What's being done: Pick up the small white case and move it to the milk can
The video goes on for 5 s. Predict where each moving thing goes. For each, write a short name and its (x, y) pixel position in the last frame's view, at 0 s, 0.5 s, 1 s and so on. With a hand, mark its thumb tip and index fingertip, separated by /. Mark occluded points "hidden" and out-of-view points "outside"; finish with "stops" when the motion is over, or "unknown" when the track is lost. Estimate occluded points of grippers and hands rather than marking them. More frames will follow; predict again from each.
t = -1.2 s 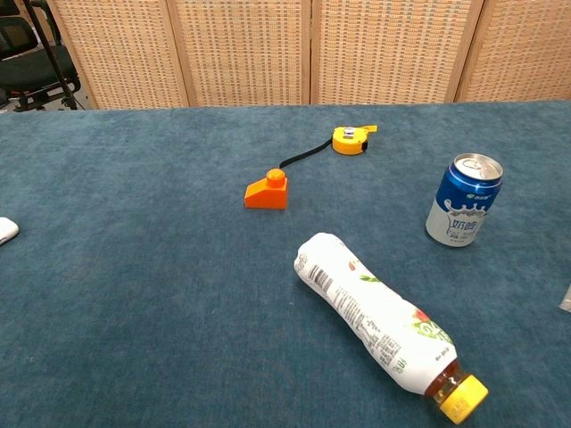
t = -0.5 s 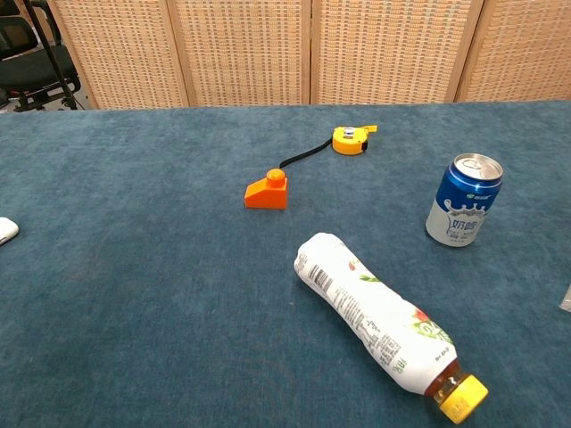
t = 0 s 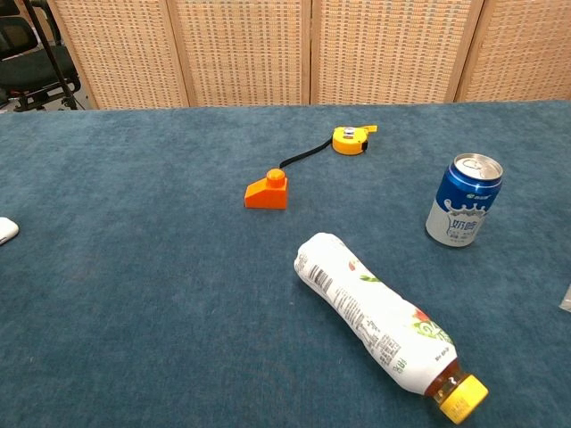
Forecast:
small white earbud case: (0, 232) (0, 232) (0, 232) (12, 216) (73, 195) (190, 201) (244, 233) stops
left robot hand: outside outside (0, 246)/(14, 209) (7, 233)/(30, 202) (62, 215)/(92, 180) (174, 218)/(204, 170) (186, 223)/(217, 138) (72, 163)/(92, 52) outside outside outside
right robot hand: outside outside outside outside outside outside outside outside (475, 195)/(396, 77) (298, 218)/(254, 146) (240, 239)/(220, 180)

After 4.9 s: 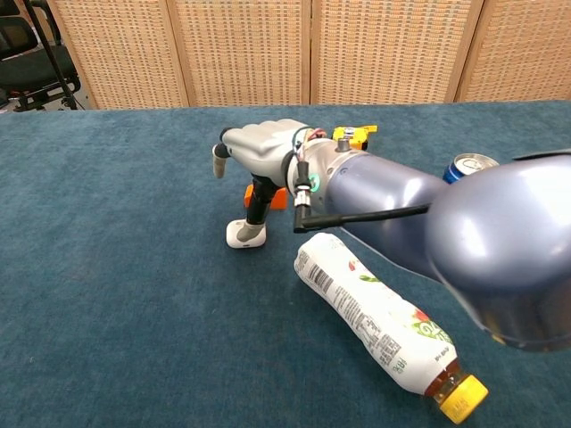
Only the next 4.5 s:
small white earbud case: (245, 233) (245, 233) (245, 236) (236, 237) (234, 179) (312, 79) (400, 96) (420, 138) (422, 169) (419, 179)
right robot hand: (240, 237)/(219, 176) (241, 247)/(227, 195) (251, 254)/(242, 210) (244, 259)/(240, 223) (242, 204)/(239, 166) (320, 104)/(315, 66) (408, 116)/(400, 85) (430, 153)/(418, 128) (434, 183)/(418, 160) (446, 182)/(395, 139)

